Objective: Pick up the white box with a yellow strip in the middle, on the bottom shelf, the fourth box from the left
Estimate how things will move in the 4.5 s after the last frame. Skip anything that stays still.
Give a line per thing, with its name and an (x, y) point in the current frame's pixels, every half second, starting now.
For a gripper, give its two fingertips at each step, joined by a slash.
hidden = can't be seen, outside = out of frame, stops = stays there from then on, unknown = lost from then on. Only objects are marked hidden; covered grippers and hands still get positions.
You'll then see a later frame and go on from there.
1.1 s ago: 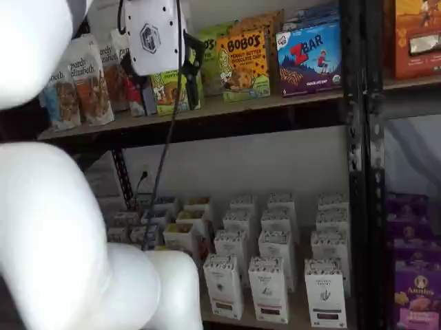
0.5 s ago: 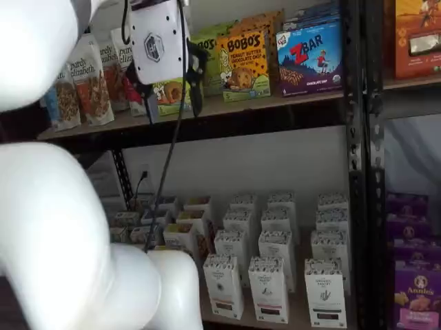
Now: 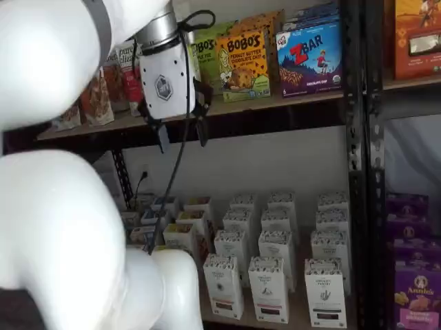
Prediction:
gripper: (167, 144)/(203, 139) (174, 172)/(207, 169) (175, 195)/(205, 193) (174, 211)/(202, 211) (167, 229)/(195, 230) (173, 251)/(199, 251) (183, 262)/(209, 262) (194, 262)/(218, 263) (201, 260)/(225, 260) (203, 256)/(226, 256)

